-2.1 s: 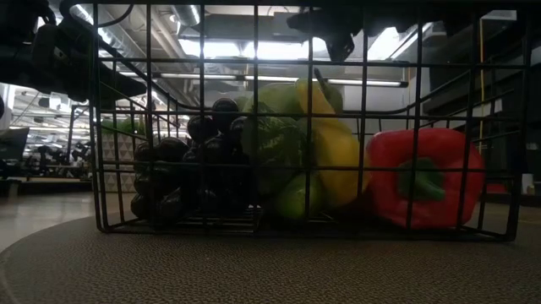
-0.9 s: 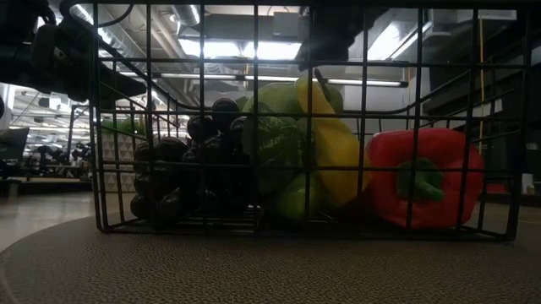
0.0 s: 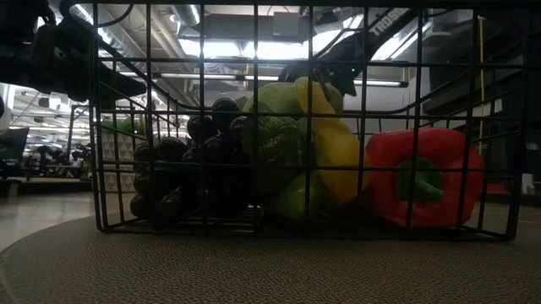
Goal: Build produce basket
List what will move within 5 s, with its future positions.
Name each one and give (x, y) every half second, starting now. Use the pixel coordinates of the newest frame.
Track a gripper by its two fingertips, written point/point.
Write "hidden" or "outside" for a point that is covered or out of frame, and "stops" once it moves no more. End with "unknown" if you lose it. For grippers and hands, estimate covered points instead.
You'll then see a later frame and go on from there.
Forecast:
dark purple eggplant: hidden hidden hidden hidden hidden (277, 79) hidden hidden hidden (409, 17) (405, 30)
robot's right gripper: (280, 182)/(285, 182) (288, 208)/(292, 207) (273, 194)/(275, 194) (243, 145)/(245, 145) (261, 138)/(261, 140) (302, 93)/(301, 90) (338, 4)/(338, 7) outside (406, 15)/(397, 21) (447, 44)/(417, 48) (415, 79)/(390, 76)

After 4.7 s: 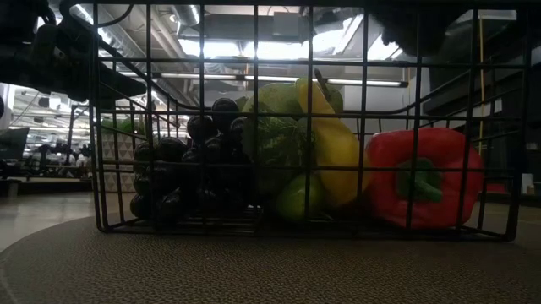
dark purple eggplant: (411, 30) (402, 30) (352, 101) (358, 121) (365, 141) stops
robot's right gripper: (433, 68)/(403, 67) (411, 76)/(385, 72) (400, 81)/(361, 74) (365, 82)/(340, 67) (335, 70)/(333, 51) (294, 102)/(296, 100) (273, 131)/(276, 134) (273, 180)/(276, 181) (279, 180)/(278, 184) (272, 203)/(271, 203) (266, 204)/(267, 202)

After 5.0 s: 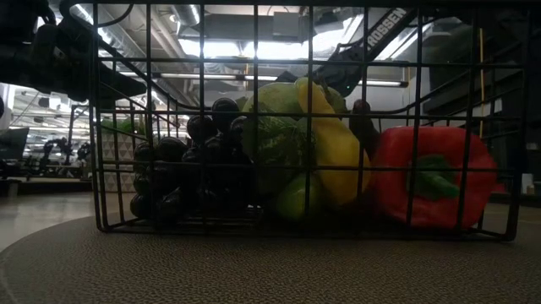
long red chili pepper: hidden (258, 100) (280, 62) (338, 26) (356, 29) (379, 103) (417, 132) (424, 133) stops
robot's right gripper: (266, 204)/(267, 202) (243, 160)/(244, 160) (256, 56)/(252, 61) (336, 21)/(326, 28) (366, 27)/(347, 37) (360, 59)/(335, 71) (318, 95)/(303, 96) (301, 99)/(304, 95) (284, 147)/(289, 146) (267, 185)/(269, 181) (269, 198)/(271, 195)

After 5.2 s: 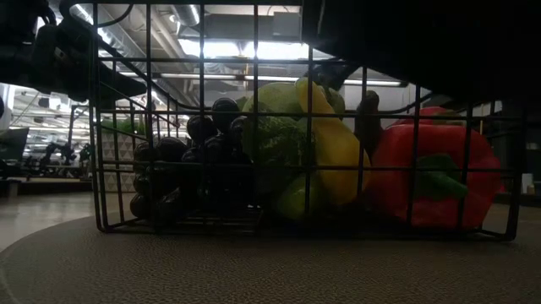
string of red onions: hidden hidden hidden hidden (309, 91) (365, 24) (392, 8) (386, 40) (375, 57) (367, 63) (360, 62)
robot's right gripper: (271, 203)/(273, 200) (275, 204)/(275, 203) (270, 189)/(270, 188) (241, 142)/(241, 142) (249, 53)/(249, 53) outside outside outside outside (244, 8)/(244, 9) outside

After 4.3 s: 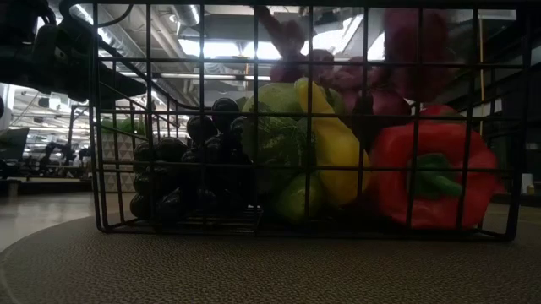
string of red onions: (370, 64) (363, 62) (356, 61) (348, 59) (333, 69) (325, 76) stops
robot's right gripper: (245, 6)/(245, 6) outside outside outside outside outside outside (337, 24)/(327, 33) outside outside outside

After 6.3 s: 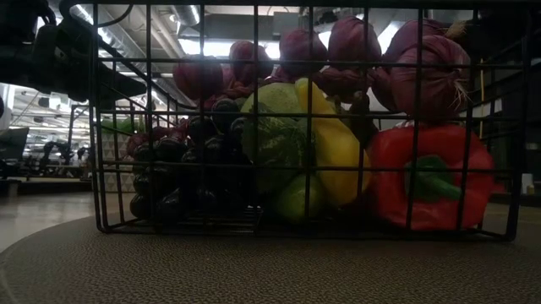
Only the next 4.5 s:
robot's right gripper: (435, 57)/(419, 68) (456, 73)/(435, 84) (447, 97)/(429, 104) (439, 100)/(423, 107) stops

